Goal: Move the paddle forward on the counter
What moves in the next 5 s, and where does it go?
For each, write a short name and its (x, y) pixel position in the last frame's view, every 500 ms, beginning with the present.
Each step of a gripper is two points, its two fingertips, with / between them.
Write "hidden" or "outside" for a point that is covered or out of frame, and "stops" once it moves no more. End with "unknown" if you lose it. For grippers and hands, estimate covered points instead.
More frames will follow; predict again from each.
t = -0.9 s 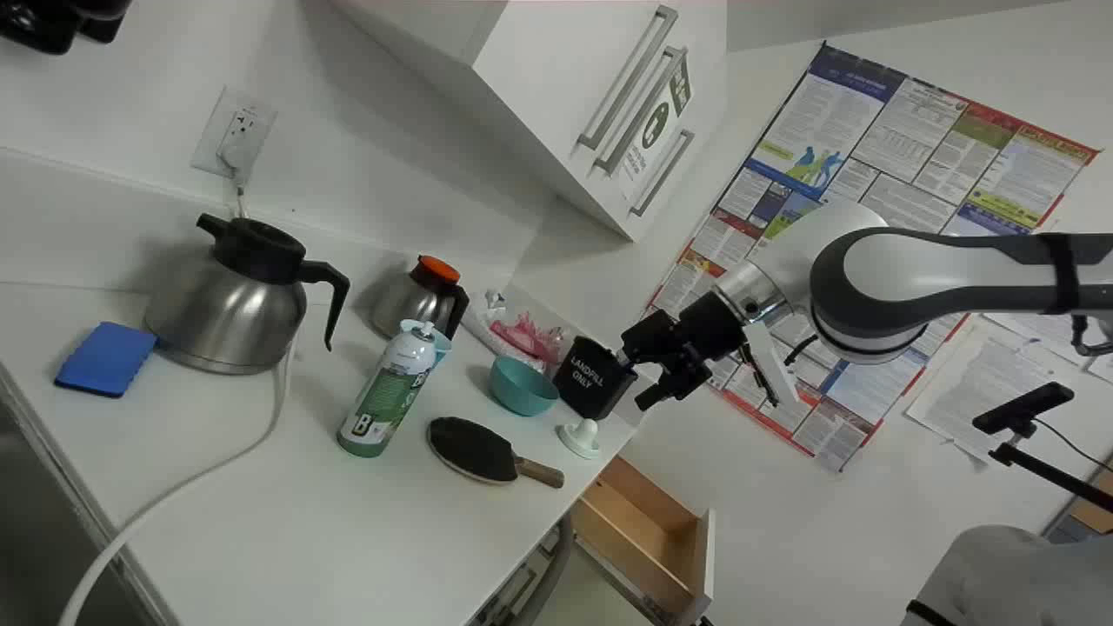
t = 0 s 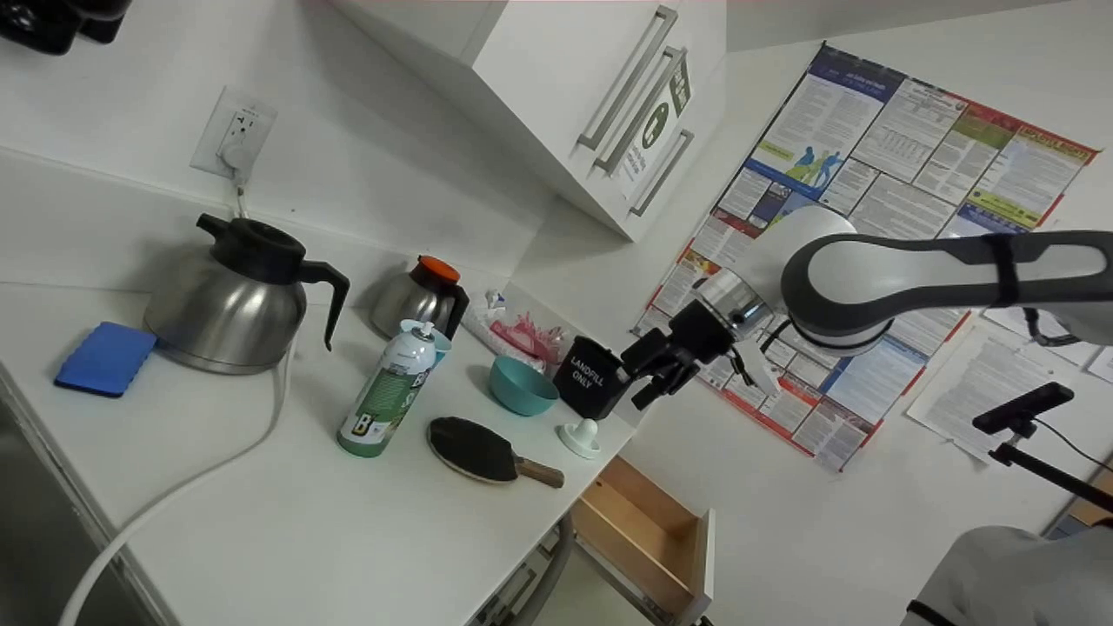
gripper: (633, 403)/(609, 392) (614, 406)/(595, 415) (610, 409)/(590, 419) (592, 411)/(579, 428) (565, 426)/(567, 453) (553, 444)/(560, 475) (549, 451)/(557, 482) (536, 453)/(544, 487) (529, 462)/(533, 481) (524, 465)/(526, 477) (524, 451)/(523, 461)

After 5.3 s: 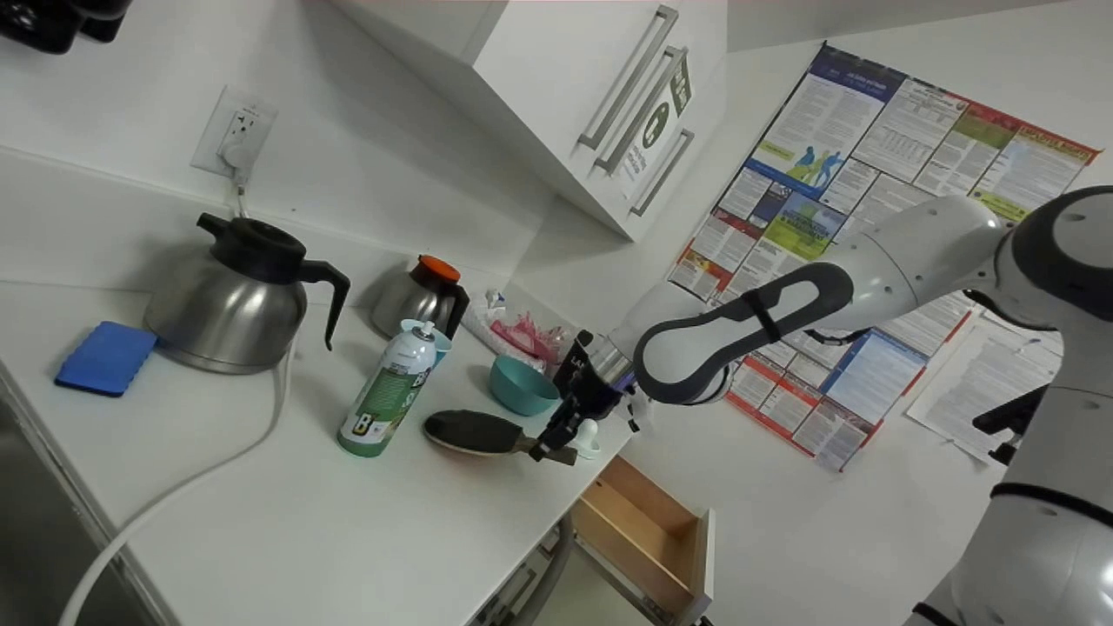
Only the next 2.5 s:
black table tennis paddle with wooden handle: (489, 436) (515, 428) (520, 413) (503, 411) (478, 430) (478, 431)
gripper: (537, 447)/(534, 456) (565, 433)/(558, 440) (560, 416)/(550, 420) (533, 417)/(521, 420) (516, 442)/(492, 451) (547, 447)/(507, 464)

